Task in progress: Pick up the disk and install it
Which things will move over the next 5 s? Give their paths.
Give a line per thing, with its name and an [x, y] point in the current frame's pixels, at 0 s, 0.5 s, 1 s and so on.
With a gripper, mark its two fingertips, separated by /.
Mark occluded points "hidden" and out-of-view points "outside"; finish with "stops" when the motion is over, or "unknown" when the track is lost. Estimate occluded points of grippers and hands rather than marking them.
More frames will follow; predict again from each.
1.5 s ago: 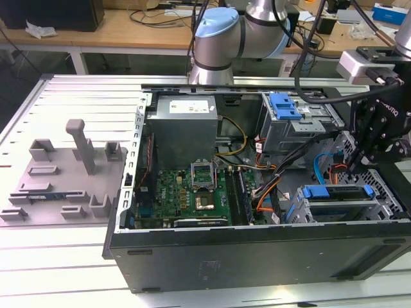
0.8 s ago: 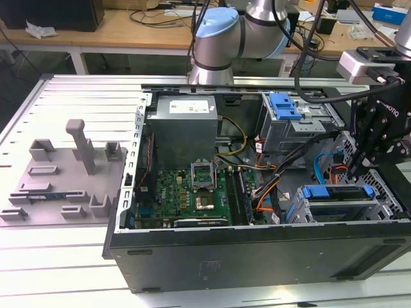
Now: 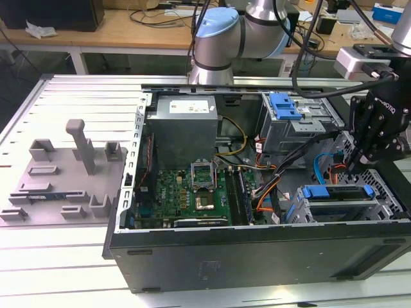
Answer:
gripper: [359, 164]/[361, 167] [359, 165]/[361, 168] [360, 166]/[362, 169] [360, 167]/[362, 170] [363, 171]/[365, 175] [361, 172]/[364, 176] [361, 173]/[363, 177] [361, 174]/[363, 177] stops

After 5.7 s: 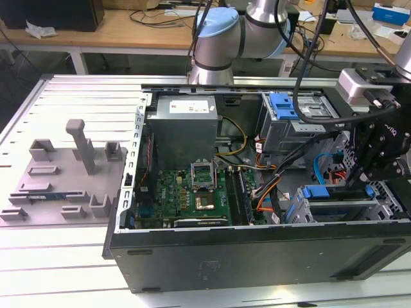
gripper: [360, 179]/[362, 182] [359, 180]/[361, 184] [358, 181]/[360, 185] [364, 162]/[369, 169] [365, 158]/[369, 165] [365, 158]/[369, 165] [364, 158]/[369, 165] [364, 158]/[369, 165] [358, 148]/[362, 154] [358, 149]/[363, 154] [342, 147]/[347, 151]

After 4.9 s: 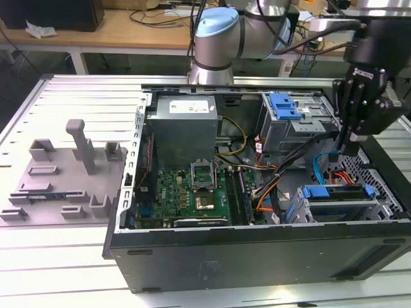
gripper: [346, 148]/[351, 152] [340, 144]/[344, 148] [341, 144]/[346, 148] [342, 147]/[346, 151] [342, 152]/[347, 155] [341, 153]/[346, 157] stops

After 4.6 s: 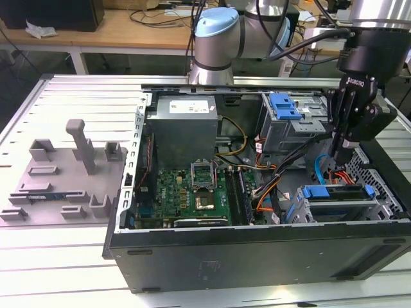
gripper: [340, 155]/[345, 159] [340, 155]/[344, 159] [339, 155]/[343, 159] [338, 156]/[342, 159] [338, 157]/[340, 159] [338, 157]/[340, 159] [338, 158]/[340, 160] [338, 157]/[340, 159] [339, 157]/[340, 159] [339, 158]/[341, 161] [343, 165]/[345, 168]

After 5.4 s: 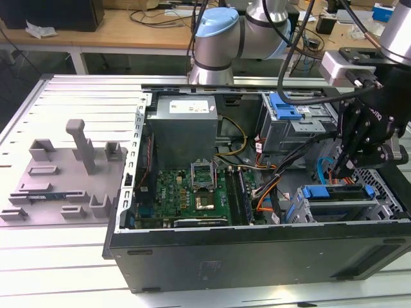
gripper: [345, 169]/[347, 172] [346, 170]/[347, 173] [347, 173]/[349, 176] [347, 174]/[349, 177] [347, 176]/[349, 179] [347, 177]/[348, 181] [346, 178]/[348, 181] [347, 178]/[349, 181] [347, 179]/[349, 182] stops

